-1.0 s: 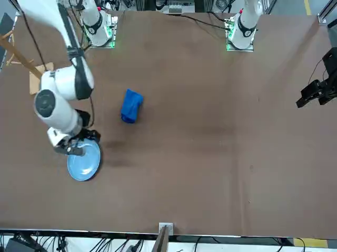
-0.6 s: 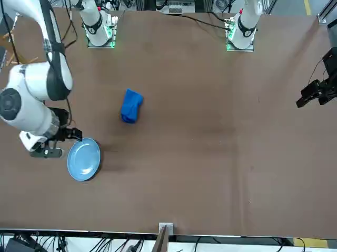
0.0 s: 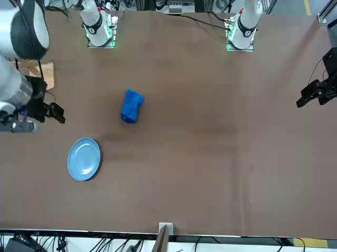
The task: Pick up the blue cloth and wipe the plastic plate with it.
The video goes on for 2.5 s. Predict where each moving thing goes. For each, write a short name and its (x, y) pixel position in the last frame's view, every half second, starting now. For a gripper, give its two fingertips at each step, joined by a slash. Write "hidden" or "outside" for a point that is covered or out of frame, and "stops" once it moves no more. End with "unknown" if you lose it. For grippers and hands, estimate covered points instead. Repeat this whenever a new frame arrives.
left gripper: (64, 123)/(43, 122) (59, 112)/(37, 110) (59, 103)/(37, 101) (58, 96)/(36, 93) (56, 93)/(34, 90) (57, 93)/(35, 90)

